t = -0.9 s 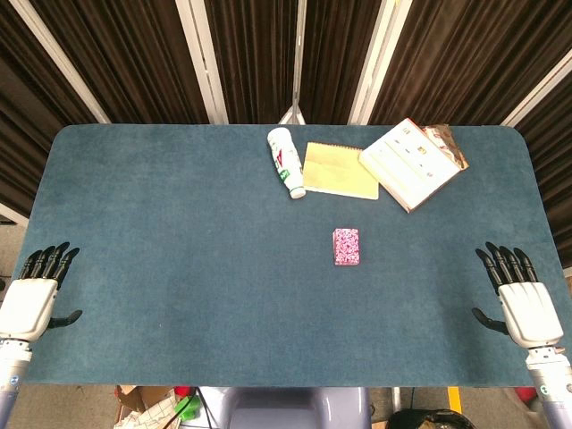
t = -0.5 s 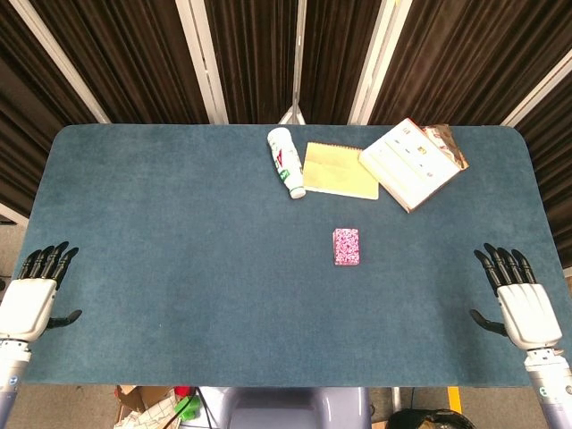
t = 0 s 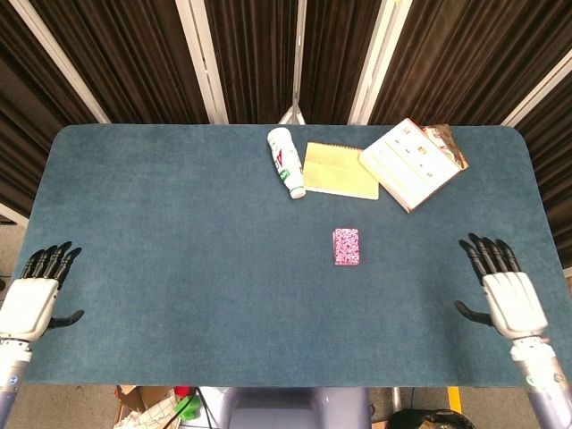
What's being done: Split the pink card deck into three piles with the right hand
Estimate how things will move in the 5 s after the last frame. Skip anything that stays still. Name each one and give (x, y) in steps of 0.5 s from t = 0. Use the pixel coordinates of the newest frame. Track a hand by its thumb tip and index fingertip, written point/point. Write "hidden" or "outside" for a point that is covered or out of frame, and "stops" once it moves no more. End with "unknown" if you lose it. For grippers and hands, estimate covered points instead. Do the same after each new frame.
pink card pile: (346, 247) (346, 247) (346, 247) (346, 247) (346, 247) (346, 247) (346, 247) (346, 246) (353, 241) (370, 243) (382, 250)
right robot hand: (455, 302)/(459, 240) (405, 285)/(399, 225) (357, 282)/(352, 227) (345, 269)/(343, 219) (347, 269)/(346, 222) (348, 267)/(347, 223) (349, 266)/(349, 224) (349, 266)/(350, 223) (357, 262)/(359, 219) (373, 264)/(376, 221) (384, 270)/(388, 228)

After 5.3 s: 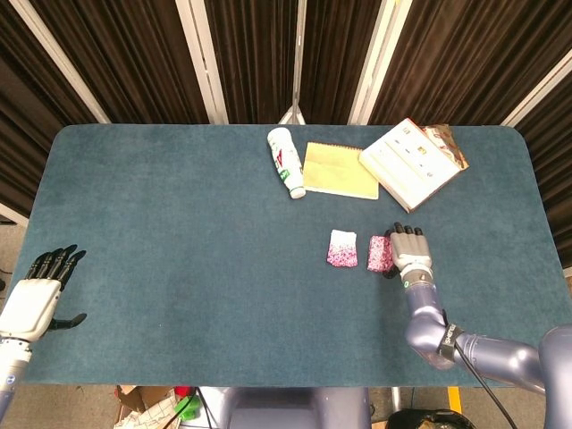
pink card pile: (342, 248) (342, 248) (342, 248) (342, 248) (342, 248) (342, 249) (341, 249) (342, 248) (355, 243) (394, 243) (420, 252)
right robot hand: (384, 273)/(386, 232) (376, 274)/(378, 225) (350, 273)/(348, 225) (341, 272)/(340, 226) (341, 272)/(340, 227) (342, 270)/(340, 226) (342, 270)/(341, 228) (343, 269)/(341, 226) (358, 266)/(356, 221) (396, 267)/(397, 221) (419, 274)/(423, 231)

